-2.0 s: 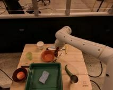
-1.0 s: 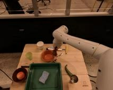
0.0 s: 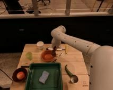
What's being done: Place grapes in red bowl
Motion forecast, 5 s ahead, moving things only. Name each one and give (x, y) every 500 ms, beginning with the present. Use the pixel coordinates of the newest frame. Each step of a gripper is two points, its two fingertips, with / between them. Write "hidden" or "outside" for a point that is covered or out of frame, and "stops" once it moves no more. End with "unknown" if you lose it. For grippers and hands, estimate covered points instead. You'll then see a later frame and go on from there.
robot's right gripper: (55, 49)/(54, 49) (54, 49)/(54, 49) (53, 49)/(53, 49) (53, 49)/(52, 49) (52, 49)/(51, 49) (52, 49)/(51, 49) (52, 50)/(51, 50) (52, 50)/(51, 50) (52, 50)/(51, 50) stops

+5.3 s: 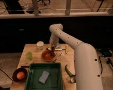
robot's right gripper: (53, 50)/(52, 50) (53, 50)/(52, 50) (53, 50)/(52, 50) (53, 50)/(52, 51) (54, 51)/(53, 51) (54, 51)/(53, 51) (56, 50)/(51, 51) (59, 50)/(49, 51) stops

